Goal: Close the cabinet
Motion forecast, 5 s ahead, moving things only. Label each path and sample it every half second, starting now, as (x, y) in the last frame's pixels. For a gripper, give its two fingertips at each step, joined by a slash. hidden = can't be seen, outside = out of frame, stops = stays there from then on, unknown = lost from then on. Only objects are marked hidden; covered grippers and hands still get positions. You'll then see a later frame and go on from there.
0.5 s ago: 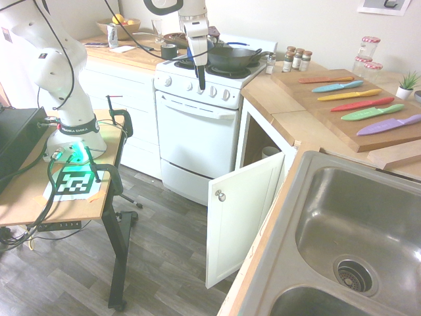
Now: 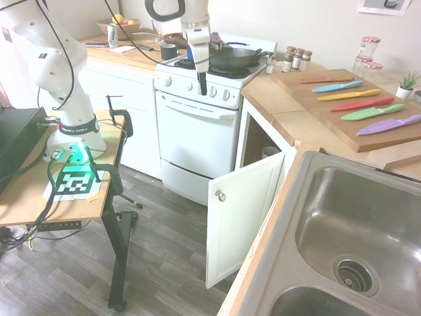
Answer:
gripper: (205, 93)/(202, 83) (216, 122)/(212, 111) (232, 138)/(228, 124) (238, 162)/(233, 145) (244, 179)/(239, 160) (249, 193)/(242, 173) (249, 202)/(242, 182) (249, 207)/(242, 186) (248, 202)/(244, 190) (246, 201)/(244, 194) (243, 200)/(243, 200)

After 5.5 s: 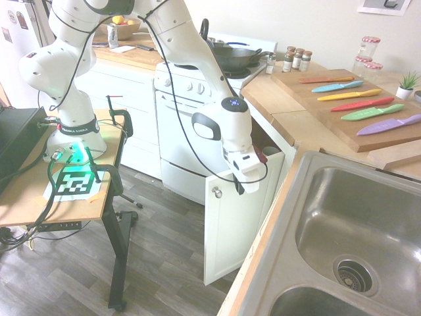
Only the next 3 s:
white cabinet door: (238, 218) (235, 211) (234, 204) (235, 198) (237, 194) (240, 190) (244, 187)
gripper: (240, 189)/(240, 189) (237, 178)/(237, 178) (235, 168)/(235, 168) (234, 156)/(234, 156) (232, 148)/(232, 148) (234, 140)/(234, 140) (240, 136)/(240, 136)

